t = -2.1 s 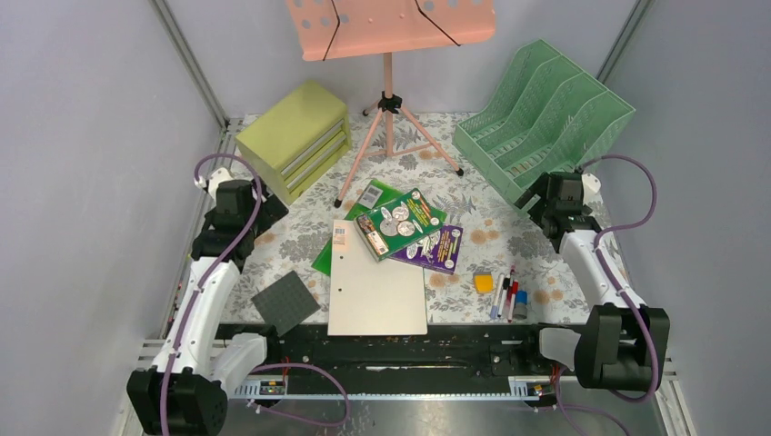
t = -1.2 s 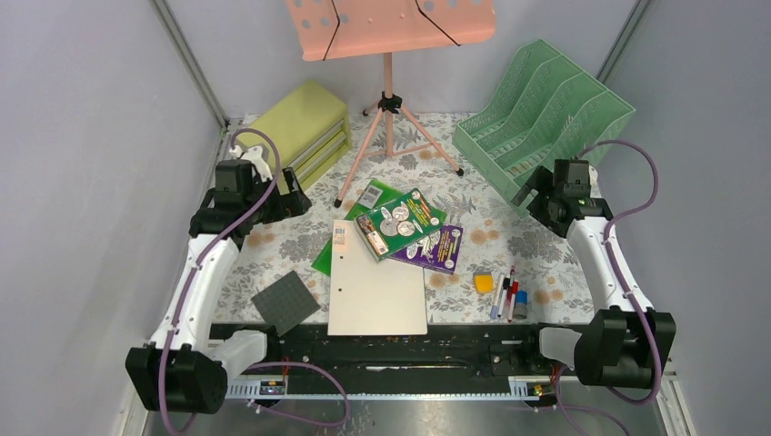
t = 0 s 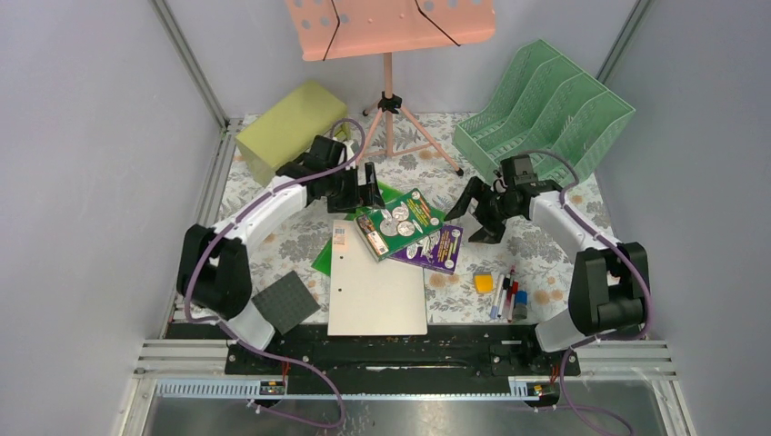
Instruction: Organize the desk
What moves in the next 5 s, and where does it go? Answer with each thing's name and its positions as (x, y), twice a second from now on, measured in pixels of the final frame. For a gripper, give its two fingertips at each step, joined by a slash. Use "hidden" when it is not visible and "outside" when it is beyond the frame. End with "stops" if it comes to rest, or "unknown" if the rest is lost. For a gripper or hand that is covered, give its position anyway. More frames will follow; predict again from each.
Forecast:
robot's left gripper: (357, 210)/(384, 205) (357, 218)/(384, 214) (371, 228)/(388, 228) (363, 231)/(391, 230) (368, 222)/(393, 221) (377, 235)/(387, 235) (367, 246)/(391, 245) (385, 238)/(395, 238) (366, 251)/(383, 252) (368, 251)/(386, 249) (377, 249)/(386, 248)
robot's right gripper: (445, 219)/(468, 239) (429, 227)/(448, 248) (425, 227)/(443, 247) (426, 229)/(444, 247) (425, 230)/(441, 248) (421, 232)/(433, 247) (421, 233)/(437, 247) (422, 237)/(433, 246) (414, 244)/(425, 251) (410, 239)/(427, 251) (411, 236)/(423, 250)

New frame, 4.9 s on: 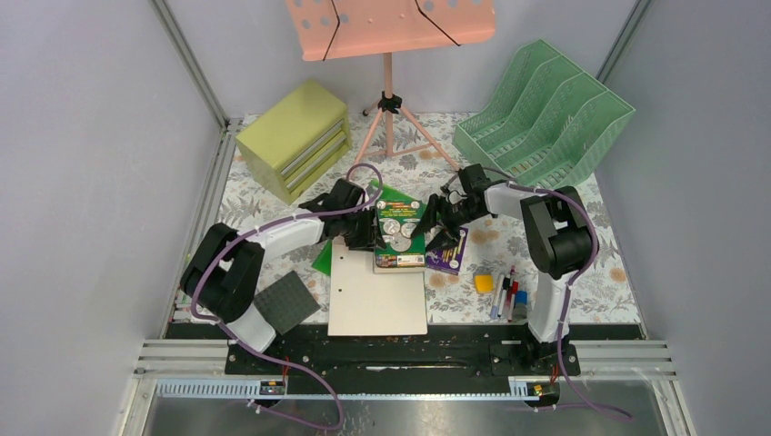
green paperback book: (400, 236) (399, 237) (394, 243) (395, 240) (393, 236) (390, 218) (388, 204) (388, 198) (388, 201) (383, 229) (389, 260)
robot's left gripper: (377, 249)/(386, 248) (376, 251)/(383, 250) (372, 262)/(376, 261) (377, 259)/(380, 259) (372, 255)/(374, 255) (325, 221)/(354, 215) (335, 204)/(360, 195) (373, 205)/(381, 198) (377, 202)/(379, 200) (361, 222)/(366, 221) (379, 256)/(383, 256)
robot's right gripper: (410, 236)/(423, 250) (410, 238)/(425, 250) (409, 238)/(425, 250) (403, 235)/(415, 247) (401, 234)/(406, 239) (398, 223)/(402, 227) (402, 204)/(404, 208) (401, 202)/(403, 207) (400, 203)/(406, 213) (406, 211)/(426, 223) (413, 218)/(434, 228)

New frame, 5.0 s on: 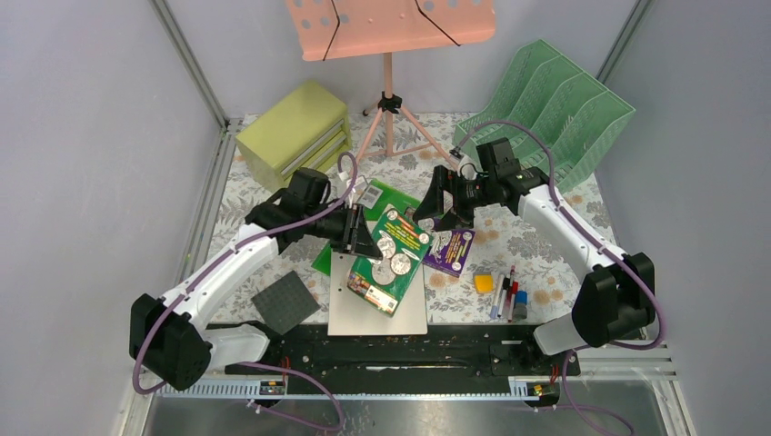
green paperback book: (389, 260) (394, 255) (400, 253) (412, 256) (423, 260) (433, 266) (443, 273) (453, 279) (463, 285) (466, 278) (469, 271)
robot's left gripper: (378, 255)/(382, 255) (387, 248)/(390, 248) (385, 248)/(388, 248) (367, 240)/(388, 245) (331, 217)/(361, 216) (322, 233)/(353, 228) (319, 249)/(347, 251) (320, 271)/(347, 270) (314, 268)/(343, 268) stops
robot's right gripper: (414, 218)/(434, 228) (409, 221)/(418, 234) (413, 221)/(417, 229) (417, 225)/(419, 228) (440, 235)/(446, 238) (463, 246)/(470, 249) (469, 252)/(476, 255) (475, 260)/(482, 262) (474, 266)/(481, 267) (478, 262)/(486, 264) (482, 255)/(490, 257)

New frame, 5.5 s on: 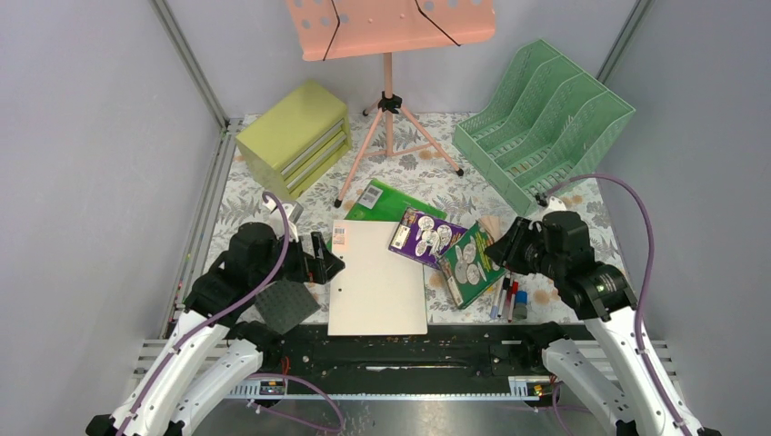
green paperback book: (472, 264) (459, 260) (491, 231) (524, 202) (557, 173) (560, 164) (562, 160) (569, 153) (566, 149) (561, 152) (559, 155)
robot's right gripper: (486, 250)/(494, 252) (474, 243)/(481, 245) (505, 207)/(513, 210) (552, 166)/(562, 172) (577, 138)/(586, 145) (582, 125)/(590, 132) (585, 123)/(593, 130) (591, 115)/(599, 122) (586, 112)/(594, 119) (580, 117)/(587, 123) (576, 122)/(583, 128)

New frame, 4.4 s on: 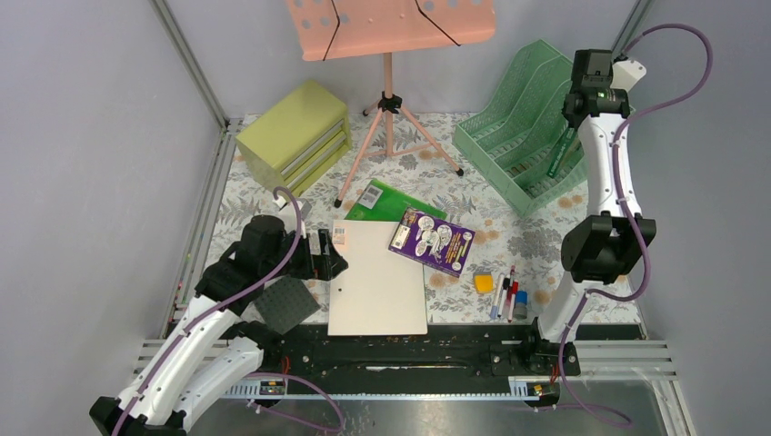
blue and grey eraser: (520, 305) (520, 305) (520, 305) (522, 305) (528, 305) (538, 307) (551, 306) (566, 304) (579, 302) hidden hidden
robot's right gripper: (580, 116)/(588, 123) (577, 121)/(584, 127) (568, 120)/(582, 132) (556, 106)/(582, 129) (495, 94)/(525, 114) (449, 113)/(472, 132) (456, 111)/(469, 126) (467, 113)/(477, 127) (485, 118)/(491, 129) (480, 131)/(490, 142) (458, 176)/(483, 189)

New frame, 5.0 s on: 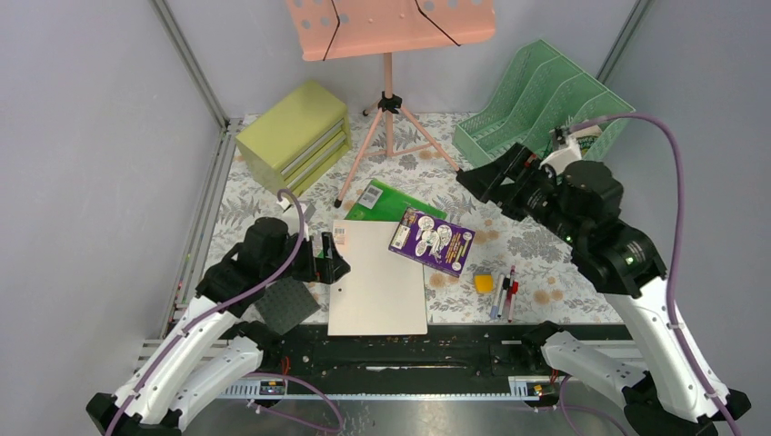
robot's left gripper: (319, 262)/(349, 267) (316, 260)/(347, 264) (297, 237)/(331, 240) (289, 144)/(306, 131) (297, 103)/(296, 83) (323, 89)/(325, 66) (326, 96)/(333, 74) (326, 181)/(348, 173) (333, 220)/(361, 219) (372, 228)/(398, 223) (390, 227)/(411, 220)
robot's right gripper: (458, 175)/(483, 188) (456, 231)/(488, 242) (464, 239)/(497, 249) (463, 213)/(496, 223) (465, 227)/(499, 237) (468, 227)/(502, 238) (469, 228)/(504, 238) (470, 237)/(504, 245) (455, 253)/(488, 260) (448, 248)/(478, 258) (441, 247)/(465, 260)

